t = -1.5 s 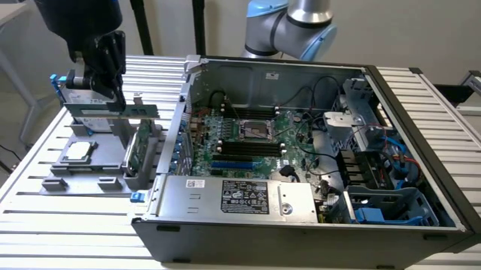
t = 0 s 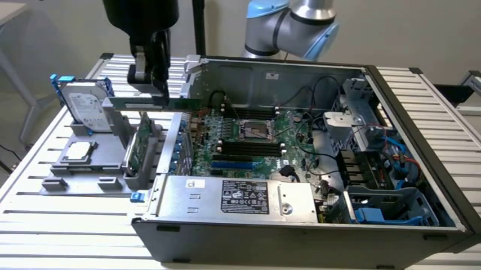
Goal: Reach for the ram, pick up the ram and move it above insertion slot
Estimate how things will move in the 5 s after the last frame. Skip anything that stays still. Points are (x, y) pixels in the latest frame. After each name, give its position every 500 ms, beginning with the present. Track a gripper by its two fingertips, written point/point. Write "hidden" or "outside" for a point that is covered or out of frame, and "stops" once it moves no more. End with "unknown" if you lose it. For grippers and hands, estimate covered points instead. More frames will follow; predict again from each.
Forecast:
green RAM module: (156, 104) (171, 103) (187, 103) (202, 102) (215, 100) (226, 98) (234, 94) (238, 93) (242, 92) (246, 91) (250, 90)
gripper: (160, 103)/(160, 104) (176, 102)/(175, 103) (191, 101)/(191, 103) (207, 101)/(207, 102) (221, 100)/(221, 101) (231, 97)/(232, 98) (239, 93)/(239, 94) (247, 91)/(247, 92) (253, 89)/(253, 90) (256, 88)/(256, 90) (258, 88)/(258, 89)

